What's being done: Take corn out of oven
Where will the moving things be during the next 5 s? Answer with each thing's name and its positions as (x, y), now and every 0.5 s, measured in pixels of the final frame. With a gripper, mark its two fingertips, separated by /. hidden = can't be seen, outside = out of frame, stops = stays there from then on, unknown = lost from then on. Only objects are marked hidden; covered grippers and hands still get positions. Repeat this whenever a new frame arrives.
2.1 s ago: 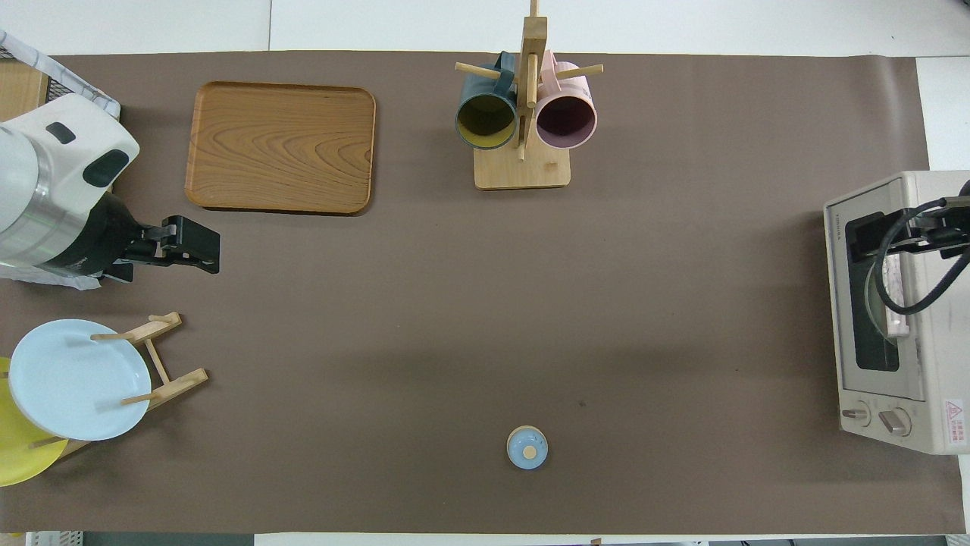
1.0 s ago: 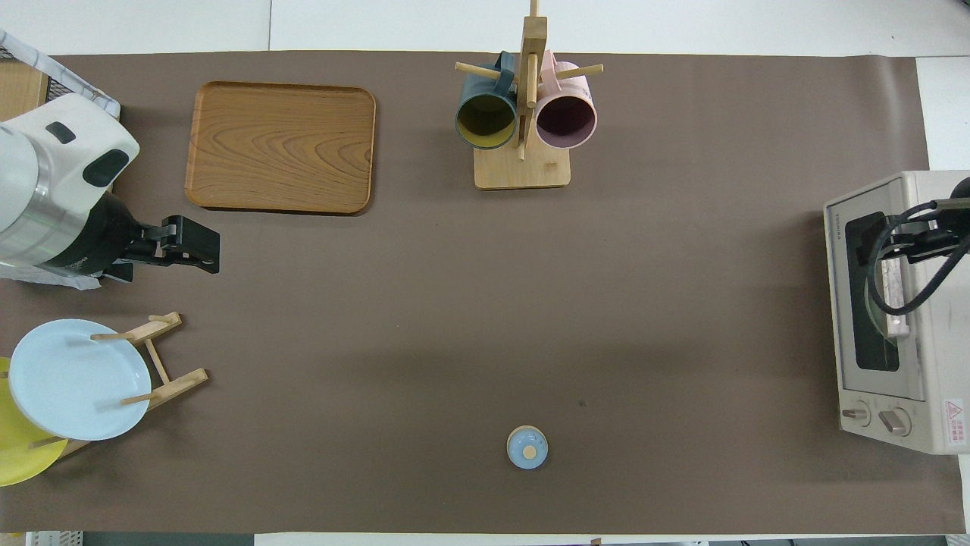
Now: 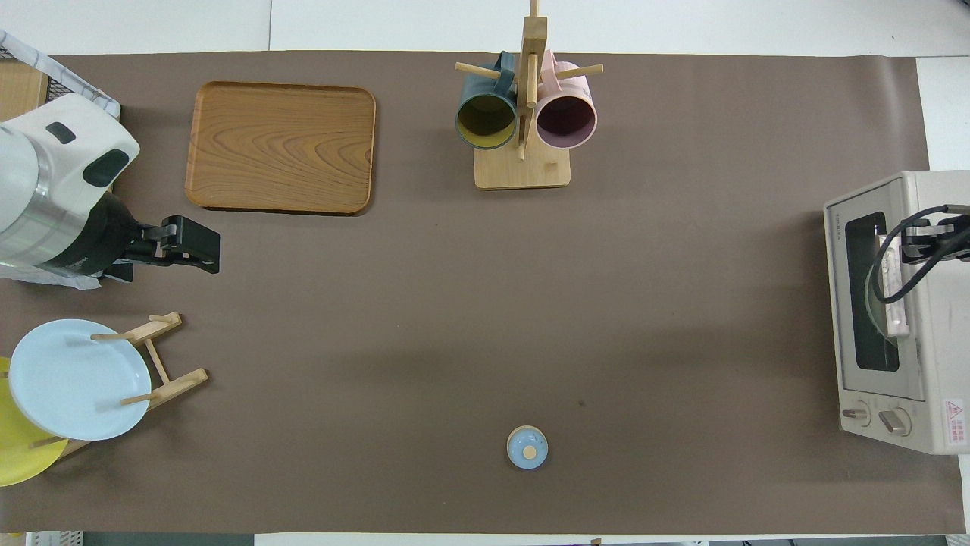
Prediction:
toaster oven door: (875, 288) (875, 288) (875, 288) (872, 288) (855, 289) (814, 292) (793, 295) stops
robot's right gripper: (913, 262)/(912, 262) (902, 281)/(901, 281) (894, 283)/(893, 283) (890, 283)/(889, 283) (844, 283)/(844, 283) (768, 281)/(767, 281) (733, 278)/(733, 278) (707, 276)/(706, 276) (733, 272)/(708, 272) (808, 286)/(777, 284) (813, 293)/(783, 292)

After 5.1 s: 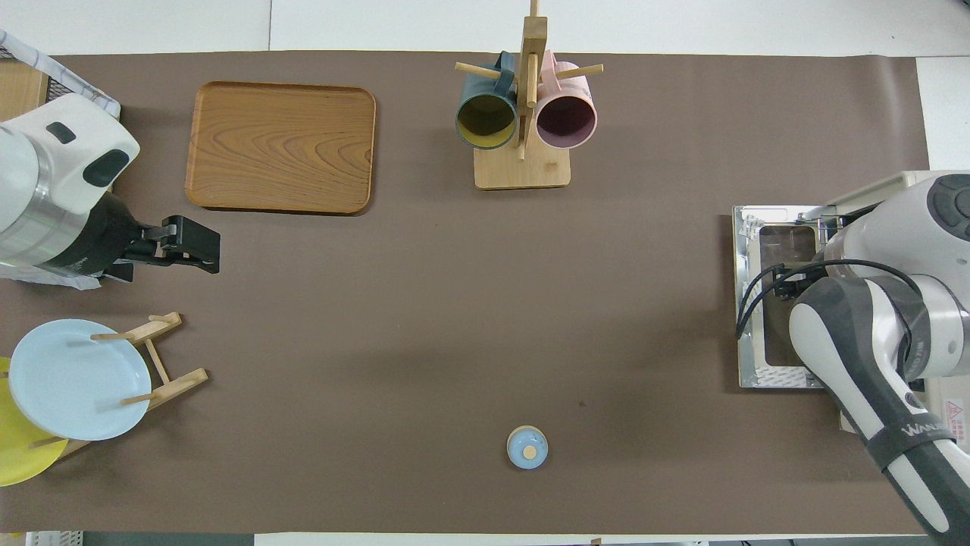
light green plate: hidden (861, 291) (855, 290) hidden (558, 294) (535, 307) stops
yellow corn cob: hidden (849, 299) hidden hidden (576, 299) (553, 314) (533, 312) stops
robot's left gripper: (205, 256)/(122, 265) (205, 256)/(122, 265) (205, 256)/(122, 265) (205, 256)/(122, 265) (205, 256)/(122, 265) (205, 256)/(122, 265) (205, 256)/(122, 265) (199, 255)/(116, 265) (197, 258)/(112, 267) (350, 282)/(276, 281) (518, 313)/(457, 317)
robot's right gripper: (814, 295)/(785, 294) (817, 303)/(798, 303) (790, 292)/(789, 292) (644, 279)/(643, 280) (505, 287)/(504, 287) (486, 296)/(478, 294) (515, 273)/(491, 269) (644, 254)/(643, 254) (698, 278)/(697, 278) (723, 290)/(722, 290) (726, 296)/(725, 295)

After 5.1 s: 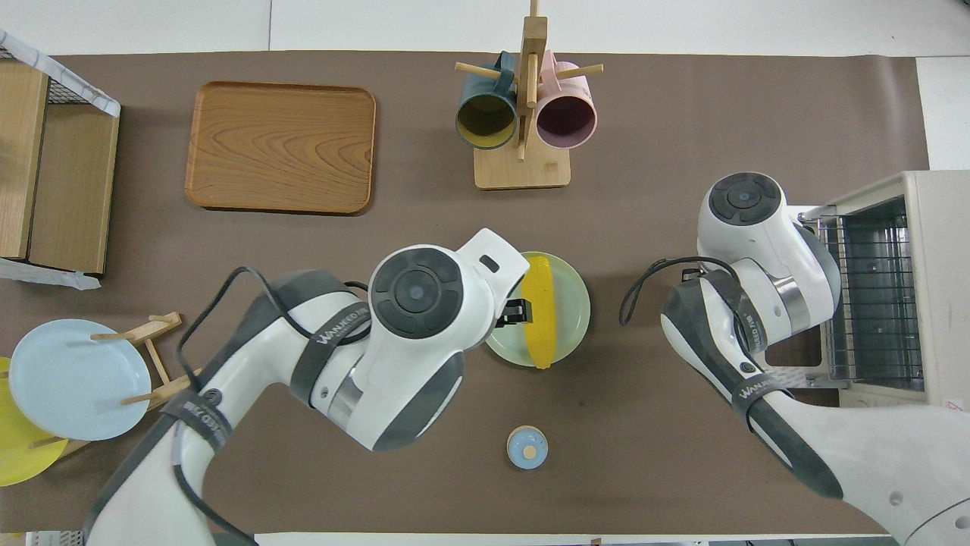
toaster oven door: (787, 297) (790, 296) (850, 289) (867, 288) stops
yellow corn cob: (538, 312) (546, 312) (544, 312) (535, 307) (517, 297) (432, 242) (279, 139) (279, 131) (286, 132) stops
robot's left gripper: (531, 316)/(471, 321) (572, 304)/(517, 311) (565, 303)/(511, 310) (552, 306)/(515, 311) (530, 286)/(500, 291) (378, 205)/(345, 210) (294, 129)/(262, 134) (287, 117)/(258, 122) (296, 120)/(255, 124) (272, 119)/(214, 124) (182, 154)/(107, 164)
robot's right gripper: (728, 295)/(728, 295) (745, 291)/(744, 291) (851, 285)/(850, 285) (892, 287)/(891, 287) (892, 289)/(891, 289) (915, 271)/(890, 269) (938, 267)/(855, 263) stops

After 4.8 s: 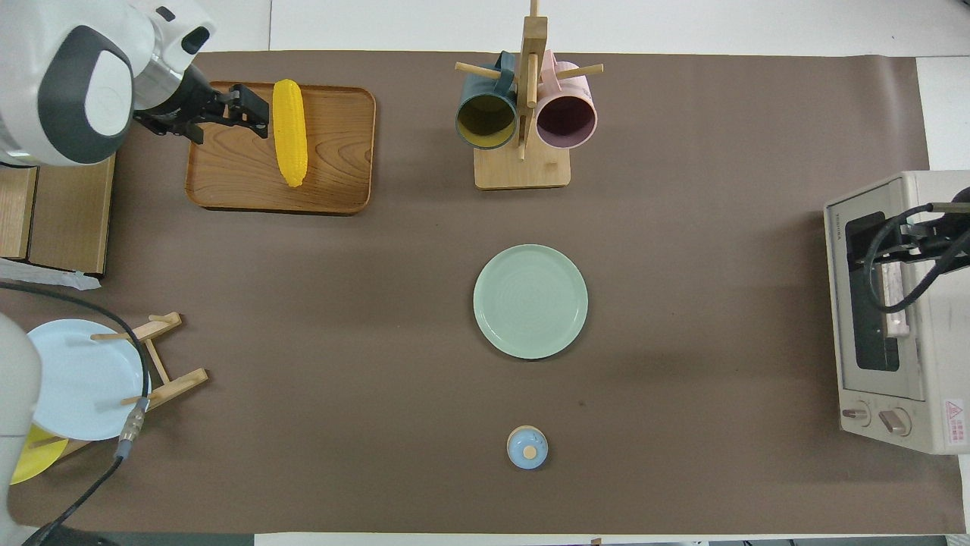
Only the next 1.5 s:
robot's left gripper: (218, 132)/(151, 142) (158, 205)/(74, 214) (171, 264)/(88, 273) (177, 263)/(93, 271)

